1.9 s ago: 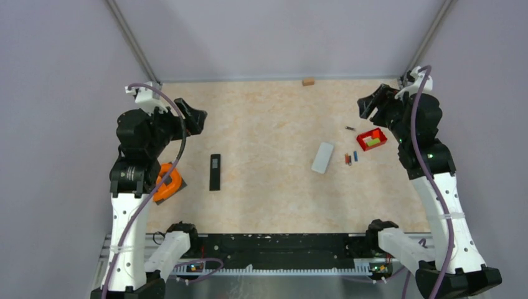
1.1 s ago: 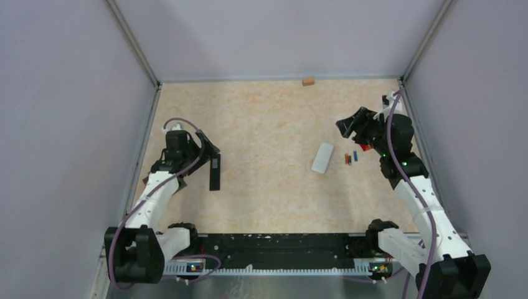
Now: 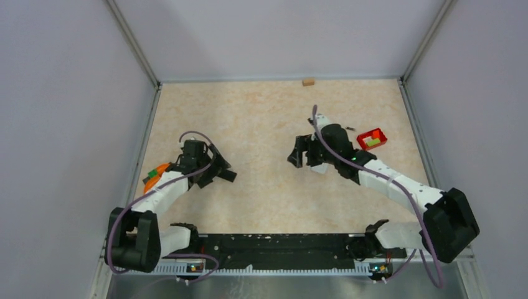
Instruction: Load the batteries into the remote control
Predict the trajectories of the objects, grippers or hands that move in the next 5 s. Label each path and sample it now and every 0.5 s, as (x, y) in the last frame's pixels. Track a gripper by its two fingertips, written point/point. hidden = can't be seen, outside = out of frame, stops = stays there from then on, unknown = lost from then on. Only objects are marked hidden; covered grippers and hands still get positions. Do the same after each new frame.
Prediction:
black remote control: (218, 171) (218, 171) (218, 171) (220, 170) (224, 170) (226, 176) (227, 179) (227, 159) (229, 140) (231, 130) (235, 125)
black battery cover: hidden hidden hidden hidden hidden hidden hidden (234, 164) (238, 150) (240, 140) (244, 134)
robot's left gripper: (213, 179)/(229, 166) (188, 165)/(207, 149) (178, 168)/(195, 151) (187, 172)/(202, 154) (211, 184)/(222, 166) (219, 177)/(225, 165) (224, 174)/(225, 173) (225, 155)/(226, 153) (227, 129)/(227, 127) (229, 120)/(229, 118) (230, 122)/(230, 113)
robot's right gripper: (288, 158)/(304, 154) (243, 182)/(256, 168) (228, 187)/(236, 171) (226, 181)/(231, 173) (236, 183)/(242, 178) (234, 190)/(240, 187) (232, 191)/(238, 188) (234, 177)/(249, 176) (241, 143)/(252, 153) (241, 135)/(243, 142) (241, 137)/(241, 138)

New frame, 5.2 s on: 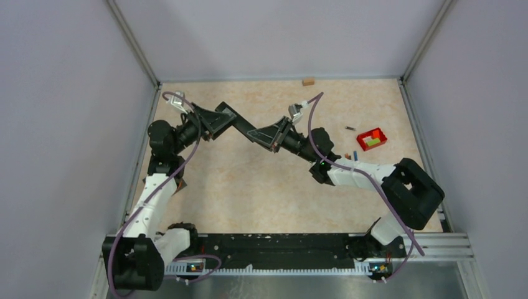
black remote control: (238, 122) (235, 127) (233, 130) (233, 130) (235, 131) (237, 134) (238, 135) (234, 130) stops
black battery cover: (248, 131) (246, 136) (245, 138) (245, 138) (246, 139) (248, 142) (249, 143) (246, 137) stops
robot's left gripper: (232, 121)/(233, 114) (237, 123)/(237, 120) (237, 124)/(237, 121) (237, 125)/(238, 123) (237, 124)/(237, 122) (241, 127)/(241, 124) (241, 128)/(241, 125) (236, 124)/(236, 122) stops
robot's right gripper: (247, 133)/(247, 134) (244, 139)/(244, 140) (244, 138)/(245, 140) (242, 135)/(245, 143) (239, 131)/(239, 134) (243, 134)/(243, 136) (243, 136)/(244, 137) (242, 134)/(246, 142) (246, 137)/(249, 144) (250, 141)/(252, 144) (248, 136)/(254, 145)

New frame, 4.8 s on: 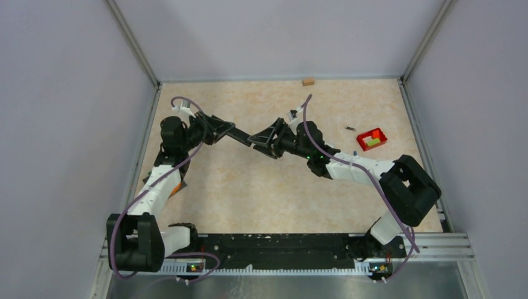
black remote control: (231, 131) (231, 132) (232, 134) (230, 136) (228, 142) (231, 142) (248, 148) (257, 156) (259, 159) (261, 159) (264, 159)
black battery cover: (243, 138) (244, 140) (245, 141) (247, 140) (258, 145) (275, 168) (280, 175) stops
robot's left gripper: (232, 126)/(233, 124) (234, 127)/(235, 125) (233, 129)/(234, 127) (232, 131)/(233, 129) (230, 138)/(231, 136) (231, 138)/(233, 136) (251, 143)/(253, 142) (264, 151)/(265, 152) stops
robot's right gripper: (249, 138)/(254, 146) (247, 140)/(251, 147) (250, 143)/(251, 145) (252, 142)/(253, 144) (260, 143)/(261, 144) (282, 174)/(284, 175) (304, 164)/(313, 167) (351, 164)/(359, 167) (353, 160)/(361, 163) (355, 156)/(362, 158) (356, 156)/(357, 156)

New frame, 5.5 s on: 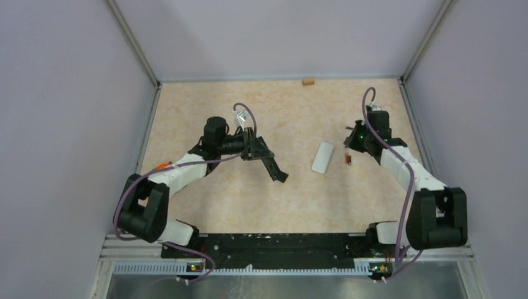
black remote control: (267, 159) (274, 159) (274, 158) (273, 157) (273, 157) (273, 156) (270, 146) (268, 140) (266, 143) (261, 153) (269, 160)
blue battery: (346, 145) (298, 159) (289, 163) (284, 165) (282, 166) (280, 165) (279, 154) (278, 148) (274, 153) (268, 164) (274, 172)
robot's left gripper: (273, 155)/(274, 154) (279, 156)/(280, 155) (279, 155)/(281, 153) (278, 154)/(279, 152) (277, 154)/(279, 152) (278, 153)/(279, 151) (276, 145)/(276, 142) (273, 134)/(272, 131) (270, 138)/(271, 136) (263, 155)/(265, 153) (272, 159)/(276, 158)
robot's right gripper: (346, 143)/(348, 144) (297, 160)/(298, 159) (281, 163)/(282, 162) (285, 168)/(286, 168) (283, 170)/(286, 168) (280, 168)/(290, 164) (274, 147)/(291, 146) (281, 136)/(292, 136) (274, 150)/(283, 145) (272, 168)/(279, 165) (285, 171)/(294, 172)

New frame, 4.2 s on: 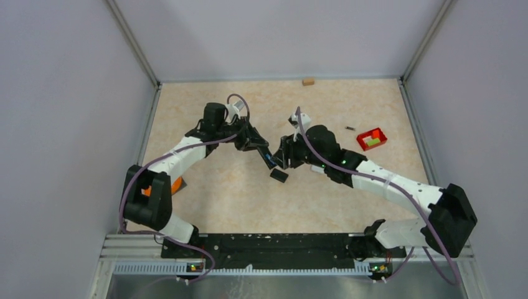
black remote control: (262, 148) (260, 157) (278, 163) stops
blue battery: (270, 159) (267, 169) (280, 174) stops
robot's left gripper: (266, 146)/(268, 144) (263, 158)/(266, 157) (277, 161)/(281, 160) (278, 160)/(282, 160) (282, 163)/(285, 163) stops
robot's right gripper: (271, 158)/(280, 154) (274, 165)/(282, 163) (291, 179)/(300, 181) (290, 175)/(298, 177) (285, 174)/(292, 175) (284, 173)/(287, 173) (290, 172)/(294, 172) (285, 174)/(289, 174) (293, 173)/(295, 173) (285, 176)/(289, 176) (283, 176)/(285, 175)

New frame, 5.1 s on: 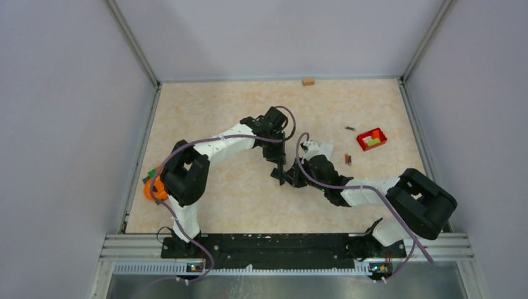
black remote control: (280, 164) (278, 164) (271, 159) (252, 147) (253, 151) (264, 146) (270, 150) stops
blue battery: (283, 175) hidden hidden hidden hidden hidden (286, 164) (285, 164) stops
robot's left gripper: (281, 163)/(285, 163) (279, 164)/(283, 163) (270, 163)/(274, 163) (253, 144)/(256, 143) (254, 149)/(257, 147) (268, 142)/(271, 141) (275, 148)/(278, 147) stops
robot's right gripper: (283, 175)/(284, 175) (291, 169)/(292, 169) (302, 182)/(303, 182) (301, 181)/(307, 181) (303, 182)/(306, 182) (302, 170)/(302, 170) (284, 157)/(285, 156) (282, 161)/(283, 161) stops

